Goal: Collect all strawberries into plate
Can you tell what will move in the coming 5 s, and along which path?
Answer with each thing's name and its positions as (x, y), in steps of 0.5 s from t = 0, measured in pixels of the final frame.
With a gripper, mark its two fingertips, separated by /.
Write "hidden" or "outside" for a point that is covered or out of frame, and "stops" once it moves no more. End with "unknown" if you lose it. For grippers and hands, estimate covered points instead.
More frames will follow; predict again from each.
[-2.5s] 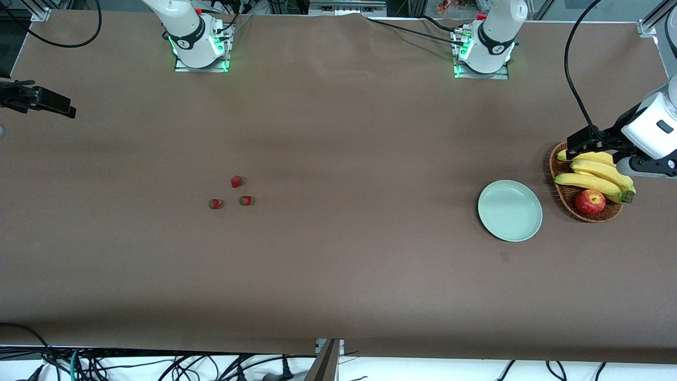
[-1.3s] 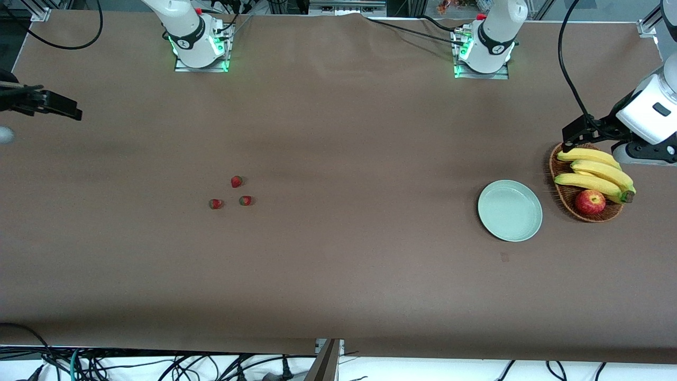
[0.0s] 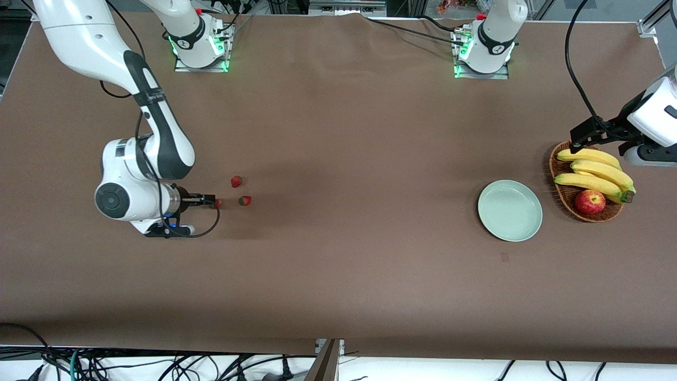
red strawberry: (216, 203) (216, 203) hidden (217, 202) hidden hidden hidden hidden (385, 186) (384, 186) hidden
robot's left gripper: (572, 150)/(616, 151) (573, 150)/(617, 151) (572, 151)/(616, 152) (563, 155)/(607, 157) (562, 155)/(605, 157) (562, 155)/(605, 157) (561, 155)/(604, 157) (551, 153)/(593, 156) (503, 160)/(537, 165) (430, 185)/(461, 186) (373, 187)/(401, 183)
robot's right gripper: (183, 201)/(210, 200) (198, 209)/(225, 208) (204, 206)/(226, 205) (209, 203)/(221, 202) (224, 204)/(234, 202) (292, 189)/(302, 189) (366, 182)/(375, 184) (377, 184)/(391, 188) (327, 198)/(355, 205) (250, 204)/(281, 202) (225, 195)/(253, 190)

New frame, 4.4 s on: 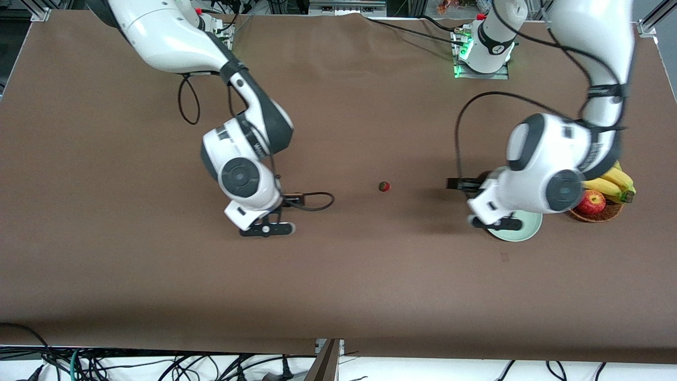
red strawberry: hidden hidden hidden hidden hidden hidden hidden hidden (390, 185) (399, 198) (398, 208)
robot's left gripper: (450, 184)/(480, 186) (380, 186)/(409, 183) (363, 188)/(389, 182) (367, 191)/(394, 185) (373, 188)/(393, 184) (380, 187)/(390, 185) (426, 189)/(437, 188) (484, 199)/(495, 202) (506, 204)/(516, 210) (491, 204)/(510, 215) (467, 199)/(494, 212)
robot's right gripper: (263, 206)/(294, 204) (228, 196)/(257, 190) (220, 191)/(248, 187) (221, 184)/(248, 181) (229, 183)/(243, 182) (231, 184)/(241, 183) (272, 179)/(282, 180) (360, 180)/(369, 184) (392, 185)/(400, 187) (375, 192)/(396, 200) (276, 195)/(307, 198)

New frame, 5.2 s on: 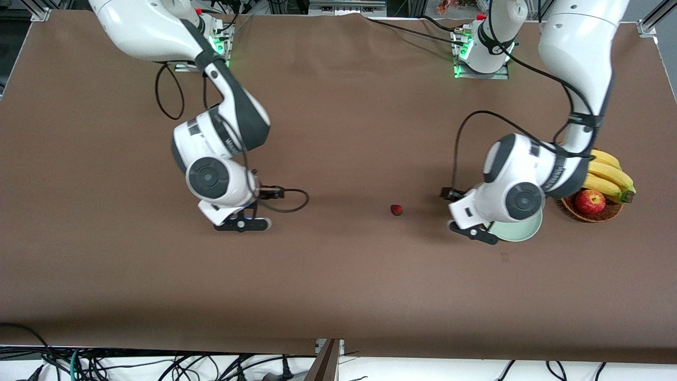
red strawberry: (397, 210) (394, 211) hidden hidden hidden hidden hidden hidden hidden hidden (524, 204)
red strawberry: hidden hidden hidden (246, 200) (251, 199) (310, 189) (373, 182) (398, 189) (400, 198) (401, 203) hidden
robot's left gripper: (446, 196)/(474, 206) (390, 205)/(418, 205) (377, 214)/(403, 213) (385, 216)/(395, 215) (393, 212)/(403, 211) (456, 204)/(467, 205) (509, 201)/(518, 205) (516, 201)/(524, 206) (508, 199)/(531, 212) (457, 197)/(485, 206) (398, 206)/(426, 208)
robot's right gripper: (243, 196)/(275, 196) (219, 204)/(248, 201) (226, 201)/(253, 198) (233, 199)/(253, 198) (242, 199)/(251, 198) (302, 183)/(311, 185) (382, 180)/(390, 182) (395, 180)/(409, 183) (356, 186)/(386, 189) (260, 198)/(295, 195) (131, 169)/(171, 163)

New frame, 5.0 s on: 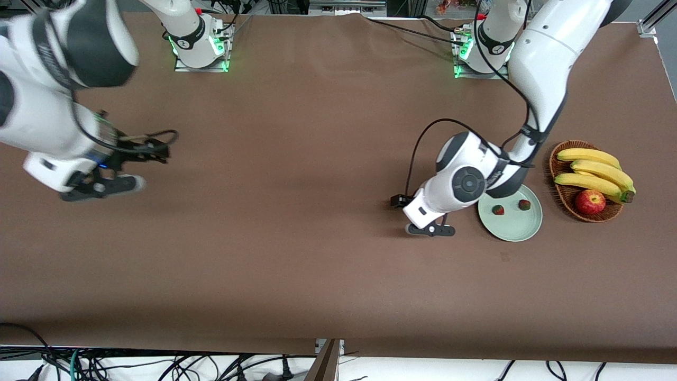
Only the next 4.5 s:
red strawberry: (498, 210) (498, 210) (498, 210) (498, 210) hidden (498, 210) (492, 217) stops
red strawberry: hidden hidden hidden hidden hidden (510, 215) (517, 224) (520, 225) stops
robot's left gripper: (397, 205)/(425, 207) (385, 203)/(411, 202) (395, 202)/(405, 201) (427, 208)/(439, 208) (487, 210)/(498, 213) (507, 207)/(519, 214) (505, 205)/(530, 220) (514, 181)/(548, 196) (545, 164)/(589, 177) (552, 160)/(595, 163)
robot's right gripper: (127, 168)/(167, 161) (48, 130)/(94, 128) (23, 113)/(70, 114) (30, 113)/(76, 113) stops

